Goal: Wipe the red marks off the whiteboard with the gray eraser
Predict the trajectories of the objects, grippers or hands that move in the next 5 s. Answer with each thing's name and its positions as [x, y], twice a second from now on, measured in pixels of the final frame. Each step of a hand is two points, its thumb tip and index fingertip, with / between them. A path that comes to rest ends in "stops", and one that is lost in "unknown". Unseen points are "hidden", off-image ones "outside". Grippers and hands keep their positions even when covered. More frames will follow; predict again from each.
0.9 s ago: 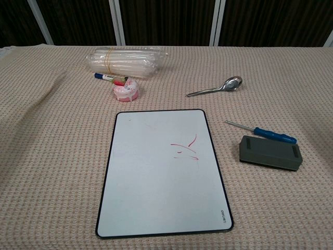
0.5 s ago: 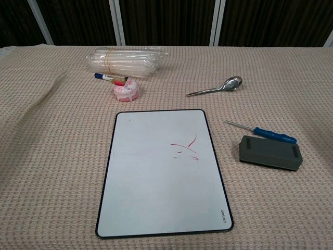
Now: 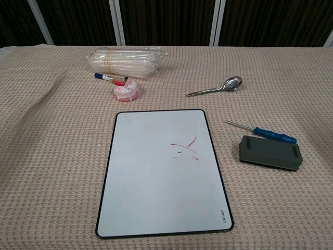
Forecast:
gray eraser: [270, 153] [270, 153] [270, 153] [270, 153] [270, 153] [270, 154] [267, 150] [248, 139] [211, 131] [185, 135] [178, 134]
right robot hand: outside outside outside [305, 168]/[283, 120] [282, 165]/[265, 130] [266, 162]/[254, 138] [257, 156]/[248, 136] [238, 145]/[230, 125] [202, 138]/[194, 120] [175, 143]/[169, 125] [169, 143]/[163, 125]

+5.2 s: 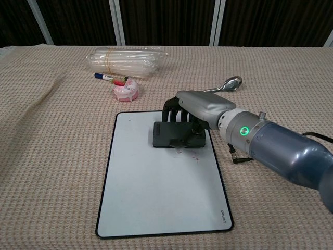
gray eraser: [179, 134] [185, 161] [195, 152] [207, 125] [226, 110] [259, 120] [280, 145] [283, 157] stops
right robot hand: [170, 144]/[164, 125] [176, 172]/[168, 150] [186, 162]/[178, 141] [198, 132]/[193, 114] [216, 116]/[211, 99] [250, 127]/[241, 108] [269, 153]/[260, 130] [276, 172]/[256, 133] [294, 141]/[277, 77] outside outside

